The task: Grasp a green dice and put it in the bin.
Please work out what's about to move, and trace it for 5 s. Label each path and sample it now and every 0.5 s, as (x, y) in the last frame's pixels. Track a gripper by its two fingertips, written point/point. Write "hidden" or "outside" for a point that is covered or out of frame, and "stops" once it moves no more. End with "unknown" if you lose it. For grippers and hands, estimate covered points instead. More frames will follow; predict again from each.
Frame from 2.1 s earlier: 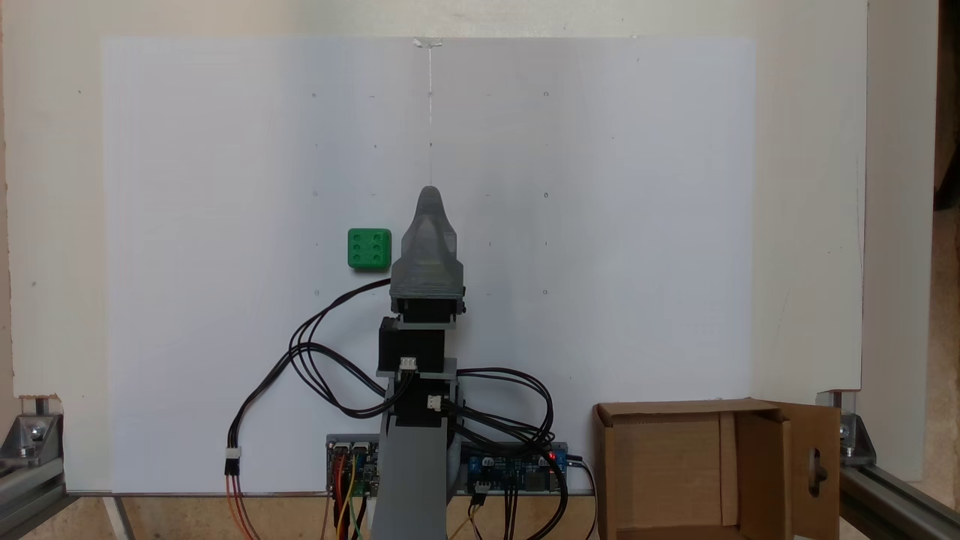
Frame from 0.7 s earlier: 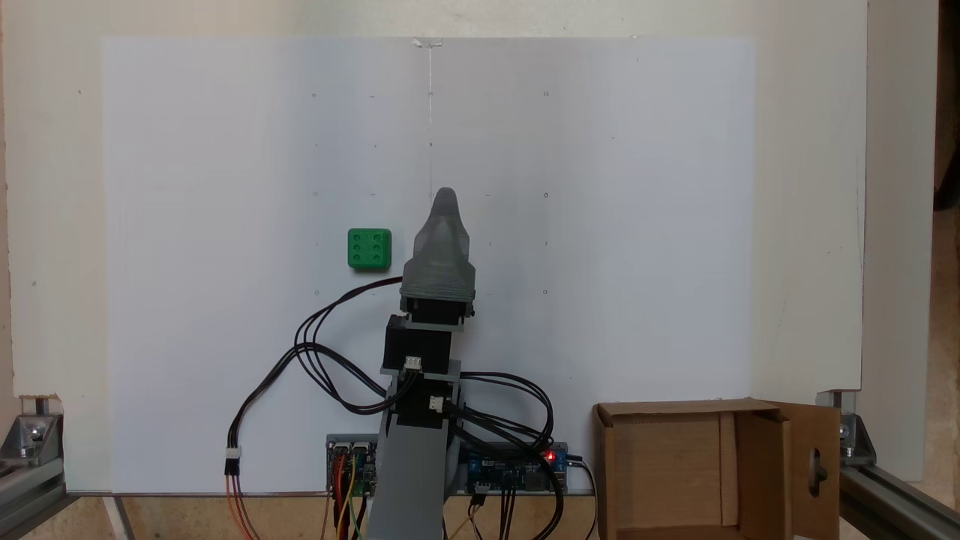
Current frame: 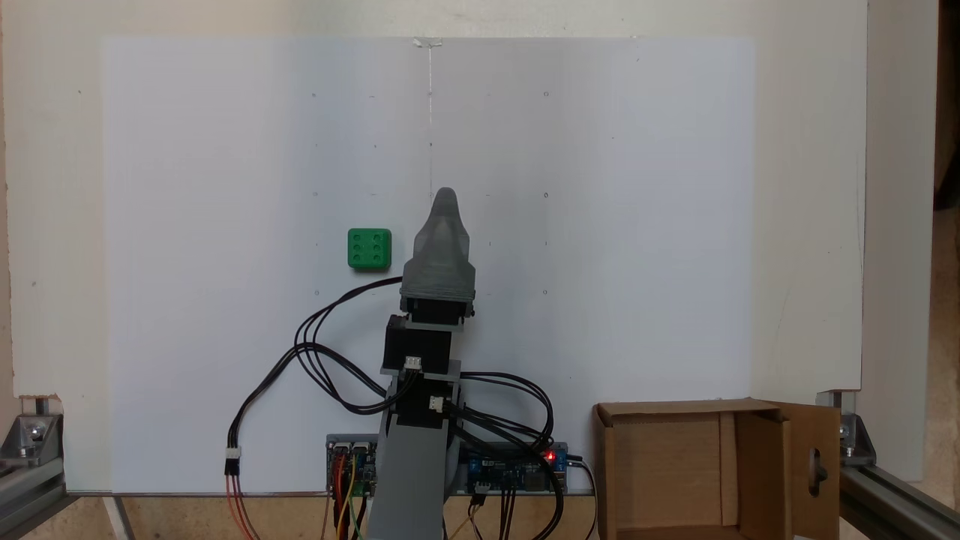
grey robot gripper: (446, 191)/(442, 218) (444, 191)/(440, 218) (439, 188)/(436, 192) (432, 184)/(433, 161) (389, 263)/(387, 198) (372, 292)/(370, 212) (365, 289)/(365, 205) (370, 290)/(375, 213) (372, 285)/(378, 212) (371, 281)/(377, 209) (370, 277)/(377, 208)

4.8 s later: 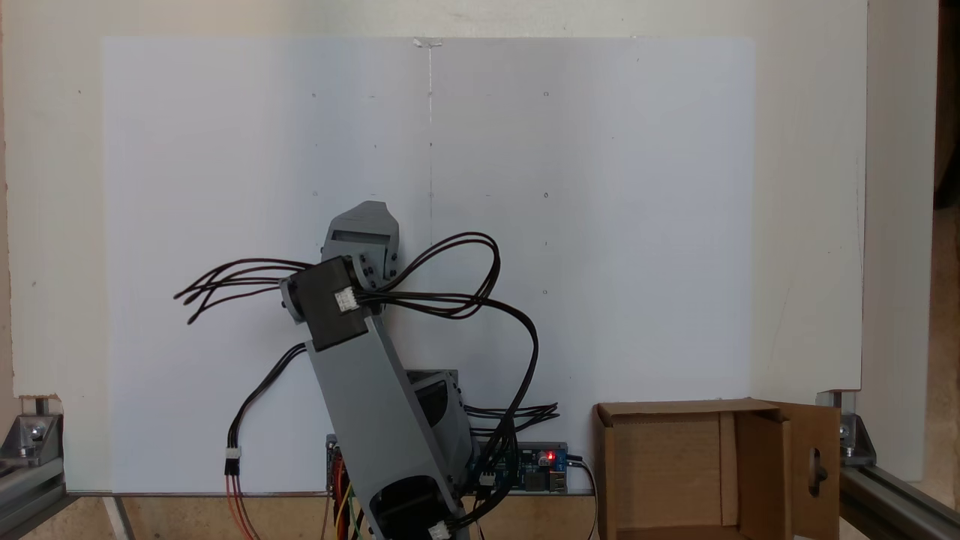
grey robot gripper: (369, 276)/(375, 204) (370, 279)/(379, 213) (375, 274)/(382, 210) (372, 271)/(379, 209) (370, 270)/(378, 209) (370, 270)/(377, 213) (369, 270)/(374, 227) (373, 266)/(378, 225) (446, 272)/(461, 233) (537, 302)/(565, 269) (637, 414)/(680, 400)

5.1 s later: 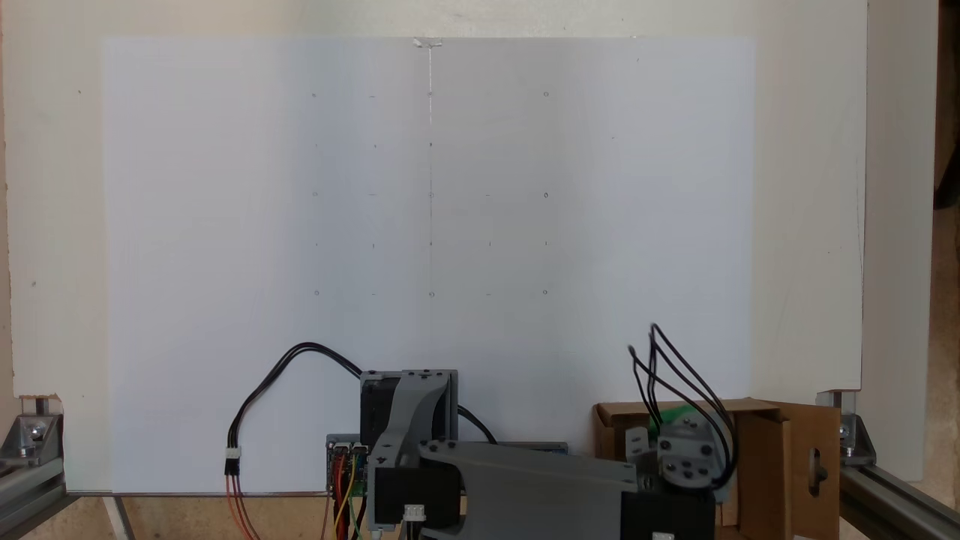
green dice: (681, 429) (706, 478) (686, 465) stops
grey robot gripper: (657, 436)/(703, 426) (681, 482)/(729, 480) (691, 483)/(770, 482) (680, 322)/(760, 282) (499, 149)/(509, 103) (423, 179)/(422, 153) (426, 165)/(425, 149) (427, 174)/(420, 171) (429, 192)/(422, 192) (429, 189)/(417, 202) (429, 189)/(417, 202)

